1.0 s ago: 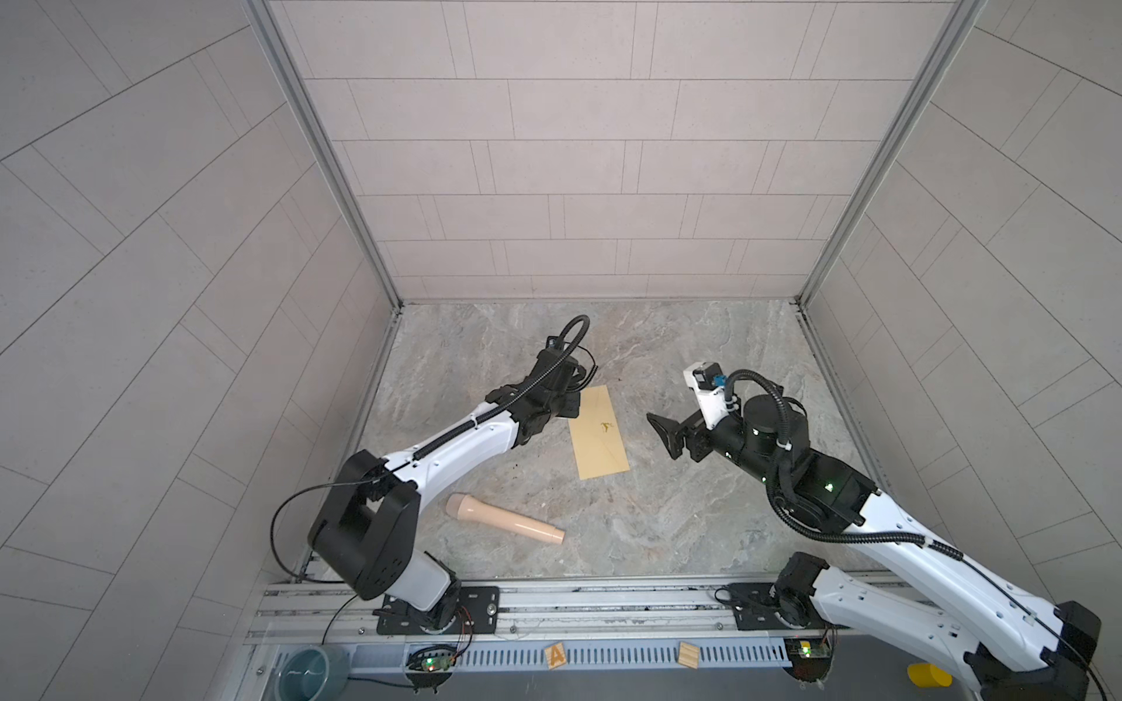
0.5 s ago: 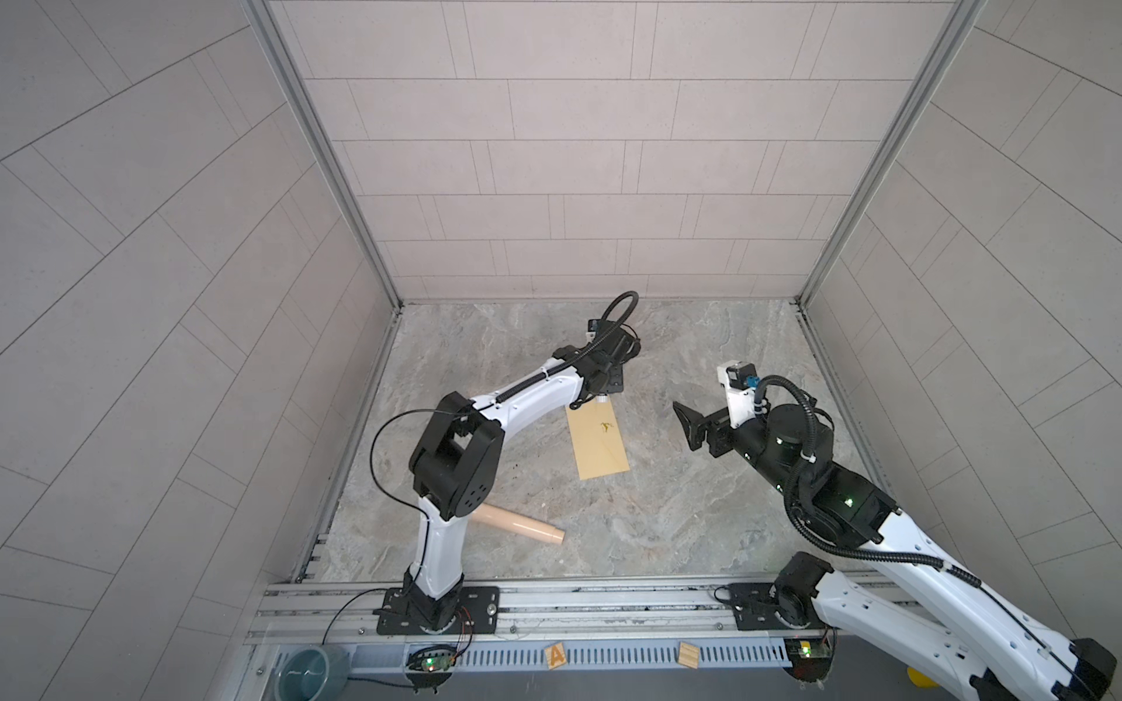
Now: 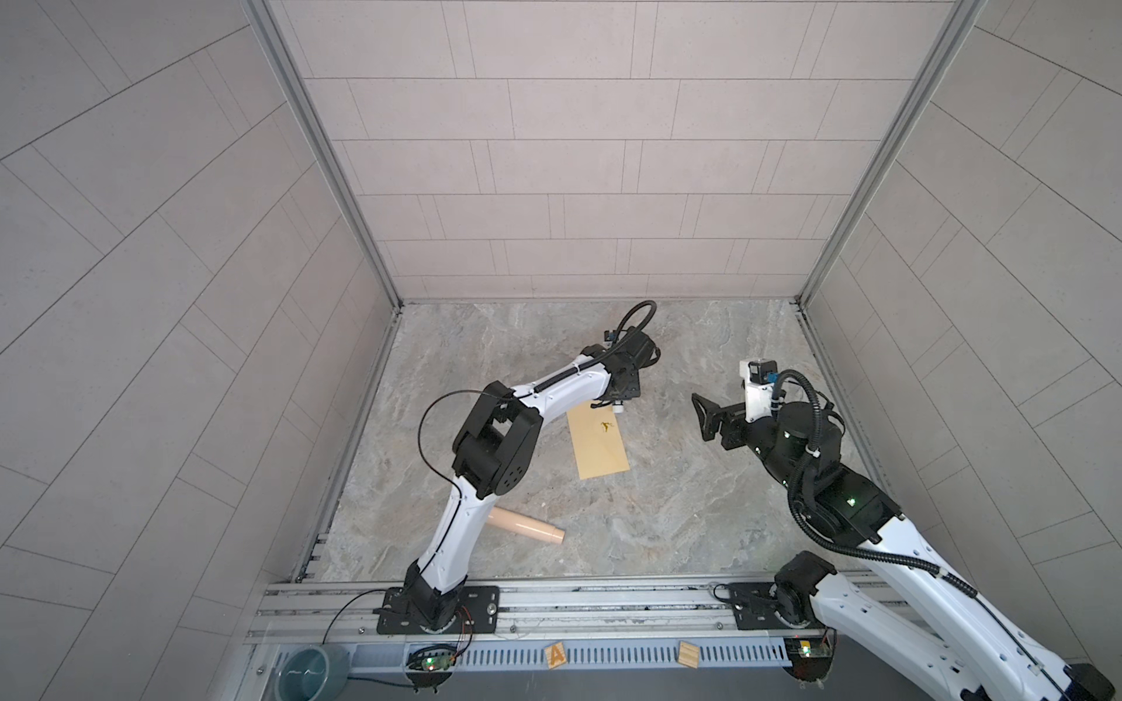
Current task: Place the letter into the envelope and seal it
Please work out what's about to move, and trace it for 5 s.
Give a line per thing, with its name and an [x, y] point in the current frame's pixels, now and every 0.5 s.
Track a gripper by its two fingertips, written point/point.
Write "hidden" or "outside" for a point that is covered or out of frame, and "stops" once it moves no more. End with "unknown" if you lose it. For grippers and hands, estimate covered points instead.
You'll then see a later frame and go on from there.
left gripper: [610, 393]/[626, 393] [619, 398]/[635, 396] [619, 398]/[636, 396] [615, 400]/[642, 396] [614, 401]/[643, 398] [528, 374]/[595, 368] [447, 400]/[516, 397] [419, 420]/[479, 410] [421, 404]/[485, 392] stops
right gripper: [692, 394]/[707, 438] [695, 396]/[709, 440] [696, 398]/[710, 442] [698, 398]/[710, 442] [698, 398]/[710, 442] [708, 393]/[716, 430] [734, 401]/[731, 431] [736, 403]/[730, 431] [726, 392]/[722, 421] stops

